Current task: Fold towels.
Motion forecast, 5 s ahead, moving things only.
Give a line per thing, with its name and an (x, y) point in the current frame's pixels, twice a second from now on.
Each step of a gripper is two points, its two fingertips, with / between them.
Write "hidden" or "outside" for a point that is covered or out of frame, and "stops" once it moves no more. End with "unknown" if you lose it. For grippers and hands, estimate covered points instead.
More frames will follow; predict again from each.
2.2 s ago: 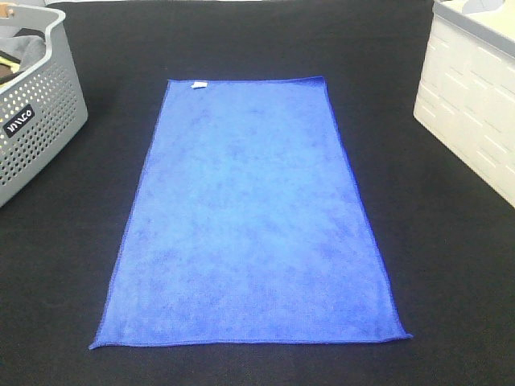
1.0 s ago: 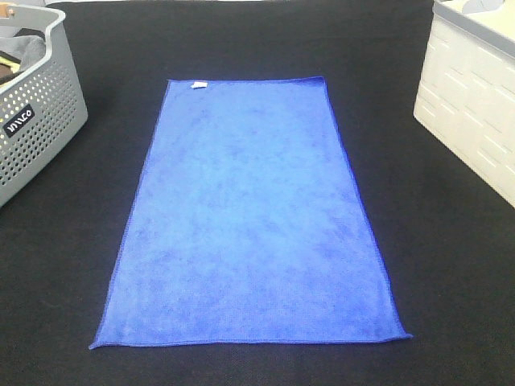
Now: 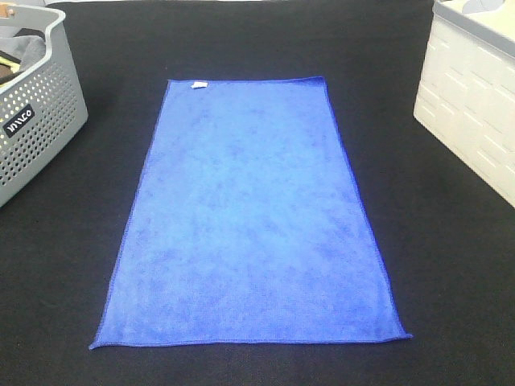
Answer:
left gripper: outside outside outside outside outside outside (88, 264)/(39, 295) (126, 280)/(80, 307) (152, 282)/(113, 303) (147, 291)/(135, 301) (134, 297)/(130, 303)
right gripper: outside outside outside outside outside outside (406, 264)/(460, 277) (373, 277)/(421, 296) (365, 294)/(404, 309) (365, 300)/(381, 305) (369, 299)/(376, 303)

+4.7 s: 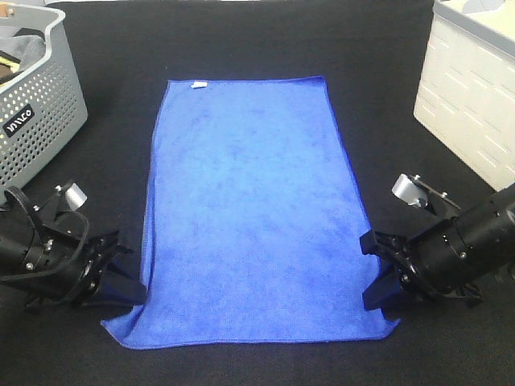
blue towel: (253, 220) (256, 224) (249, 248) (244, 246) (243, 194) (242, 160) (242, 149) (242, 152) stops
left gripper: (146, 294)/(142, 300) (126, 301)/(123, 308) (86, 346)/(83, 354) (73, 328)/(70, 334) (95, 191)/(93, 195) (134, 97)/(132, 101) (149, 85)/(146, 89) (166, 90)/(146, 95) (175, 101)/(144, 109) (167, 130)/(133, 138) (142, 175)/(109, 187)
right gripper: (365, 302)/(373, 304) (373, 300)/(379, 305) (400, 342)/(406, 347) (407, 318)/(412, 323) (373, 179)/(378, 183) (347, 111)/(352, 114) (333, 98)/(337, 100) (321, 105)/(344, 109) (317, 117)/(354, 123) (320, 131)/(361, 140) (331, 158)/(373, 169)

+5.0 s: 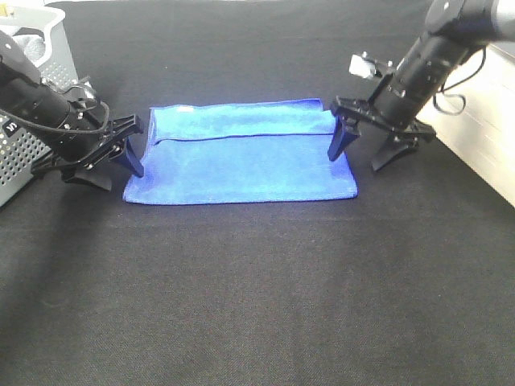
blue towel: (242, 154) (242, 154) (243, 154) (243, 169) (238, 205) (236, 195) (235, 176) (235, 169) (234, 171) stops
left gripper: (142, 175)/(109, 187) (148, 179)/(115, 193) (147, 191)/(137, 192) (136, 209)/(130, 208) (109, 256)/(102, 254) (114, 224)/(108, 223) (124, 179)/(119, 179) (141, 156)/(117, 162) (152, 162)/(105, 175) (154, 173)/(103, 190) (142, 184)/(134, 185)
right gripper: (331, 158)/(373, 169) (329, 171)/(369, 180) (333, 184)/(344, 183) (346, 191)/(352, 189) (364, 234)/(371, 231) (357, 207)/(364, 204) (346, 167)/(353, 165) (333, 151)/(354, 156) (323, 161)/(366, 172) (322, 166)/(370, 177) (322, 166)/(370, 177)

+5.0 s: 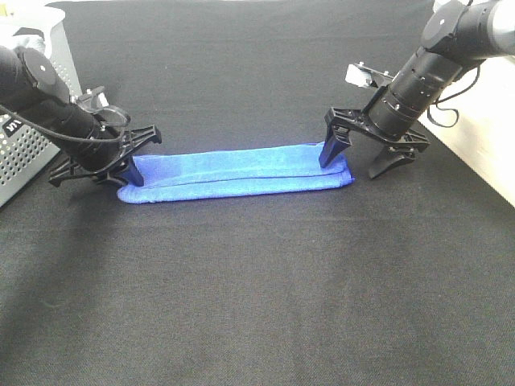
blue towel: (237, 173) (209, 167) (225, 167) (244, 167) (252, 170) (251, 169) (250, 168) (253, 168) stops
left gripper: (142, 184)/(134, 185) (109, 155)/(103, 156) (173, 149)/(165, 152) (245, 144)/(234, 149) (302, 122)/(268, 143) (249, 87)/(218, 108) (203, 57)/(174, 78) (203, 61)/(174, 82) (200, 65)/(168, 84) (168, 69)/(134, 79) (64, 74)/(20, 72)
right gripper: (322, 166)/(370, 177) (322, 166)/(370, 177) (321, 167)/(370, 179) (321, 168)/(369, 181) (313, 164)/(361, 178) (262, 131)/(308, 154) (221, 112)/(263, 143) (251, 134)/(289, 162) (282, 134)/(320, 158) (323, 86)/(374, 104) (383, 92)/(447, 101)

